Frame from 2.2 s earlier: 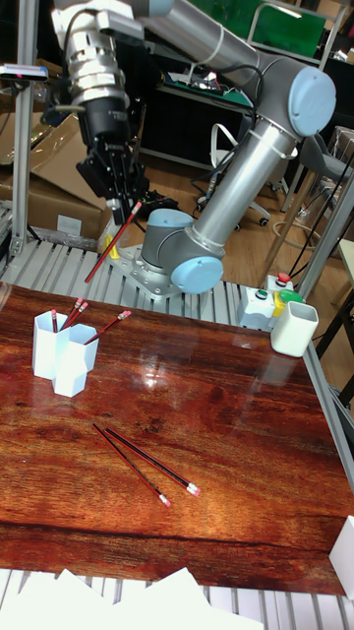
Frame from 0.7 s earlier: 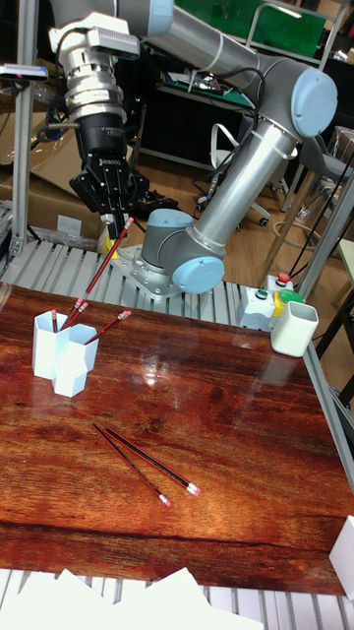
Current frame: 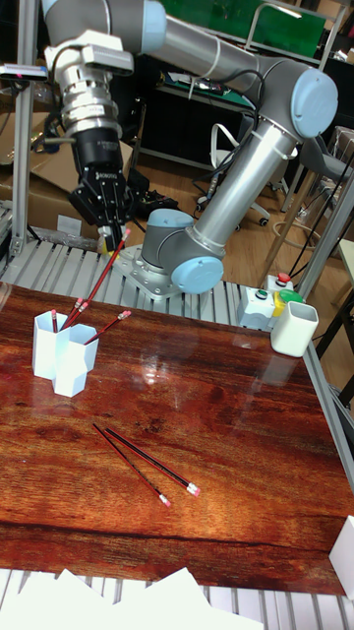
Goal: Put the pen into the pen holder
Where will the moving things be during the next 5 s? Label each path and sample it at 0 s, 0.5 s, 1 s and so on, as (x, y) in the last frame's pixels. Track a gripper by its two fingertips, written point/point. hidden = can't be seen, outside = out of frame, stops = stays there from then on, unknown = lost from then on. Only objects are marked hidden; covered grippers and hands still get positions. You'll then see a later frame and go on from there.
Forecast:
red pencil with pink eraser: (108, 267) (106, 284) (104, 295) (99, 305) (95, 315) (92, 323) (95, 333) stops
black two-finger gripper: (113, 249)/(120, 247) (111, 266)/(118, 264) (108, 277)/(115, 274) (104, 287)/(111, 285) (99, 298)/(106, 296) (95, 304)/(103, 303) (91, 307)/(101, 305) (83, 298)/(91, 297) (71, 282)/(77, 282) (91, 261)/(96, 262) (88, 247)/(92, 248)

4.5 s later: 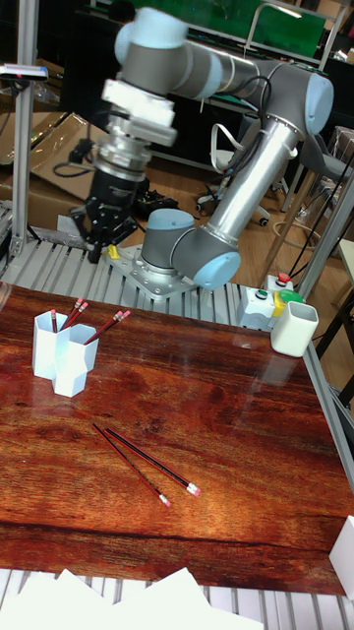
black two-finger gripper: (91, 261)/(96, 262) (88, 247)/(92, 248) (88, 240)/(93, 241) (101, 245)/(106, 246) (107, 249)/(111, 251) (112, 254)/(116, 255) (122, 263)/(126, 264) (156, 292)/(161, 293) (166, 314)/(171, 314) (172, 340)/(176, 339) (175, 358)/(180, 357)

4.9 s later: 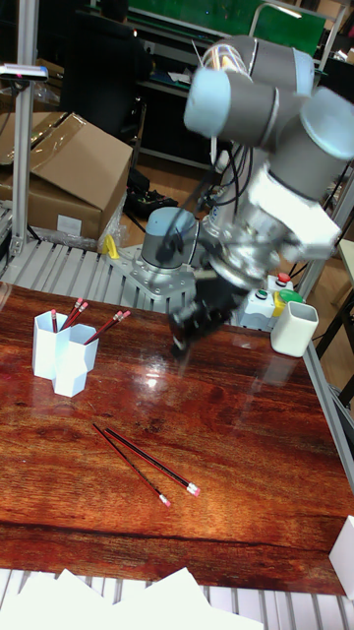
black two-finger gripper: (175, 355)/(180, 355) (175, 368)/(180, 366) (175, 380)/(179, 377) (172, 396)/(177, 392) (166, 416)/(171, 412) (160, 437)/(165, 431) (153, 447)/(157, 441) (136, 437)/(140, 430) (118, 427)/(122, 420) (115, 430)/(119, 422) (115, 437)/(120, 429)

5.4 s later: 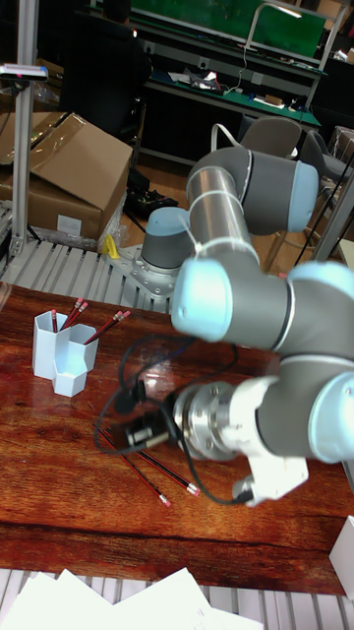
red pencil with pink eraser: (132, 465) (132, 465) (131, 465) (130, 464) (130, 464) (134, 463) (138, 462) (138, 458) (134, 451) (131, 446) (140, 451)
red pencil with pink eraser: (152, 462) (151, 462) (156, 458) (164, 448) (173, 437) (174, 435) (175, 433) stops
red pencil with pink eraser: (154, 459) (154, 459) (158, 454) (167, 444) (175, 432) (176, 430) (178, 428) stops
black two-finger gripper: (116, 443)/(120, 435) (122, 459)/(126, 449) (126, 471)/(131, 462) (128, 476)/(132, 468) (128, 478)/(133, 471) (135, 476)/(139, 470) (143, 475)/(146, 470) (144, 471)/(147, 467) (140, 463)/(143, 459) (137, 456)/(140, 452) (146, 461)/(149, 457)

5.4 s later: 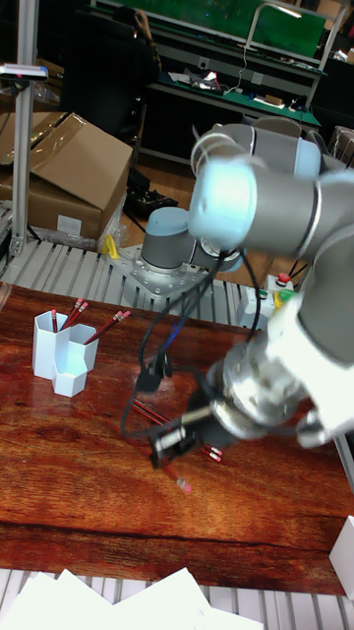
red pencil with pink eraser: (148, 454) (133, 412) (118, 369) (117, 355) (116, 342) (114, 338) (111, 335) (106, 334) (100, 332) (98, 325) (95, 315)
black two-finger gripper: (154, 464)/(157, 461) (139, 419)/(143, 417) (124, 373)/(129, 373) (122, 357)/(128, 357) (120, 342)/(126, 342) (117, 335)/(123, 335) (113, 329)/(119, 329) (108, 327)/(115, 327) (102, 324)/(109, 324) (99, 317)/(106, 317) (97, 307)/(103, 306)

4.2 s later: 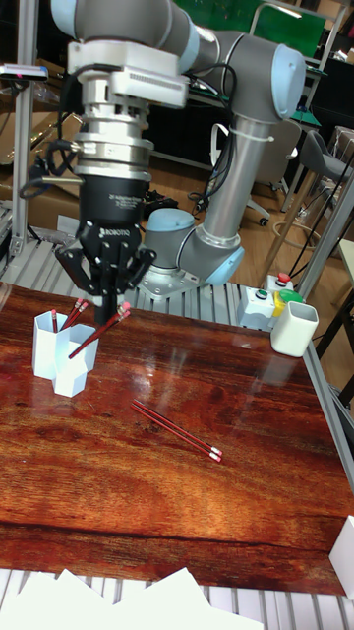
red pencil with pink eraser: (99, 331) (97, 321) (95, 313) (91, 321) (87, 329) (81, 331) (73, 334) (68, 335) (67, 335) (69, 336) (69, 339)
black two-finger gripper: (101, 323)/(108, 323) (98, 313)/(105, 312) (96, 304)/(103, 303) (92, 312)/(99, 311) (87, 320)/(95, 319) (81, 323)/(88, 323) (73, 327)/(80, 327) (67, 329)/(74, 329) (67, 328)/(74, 328) (68, 328)/(74, 328) (68, 331)/(74, 331)

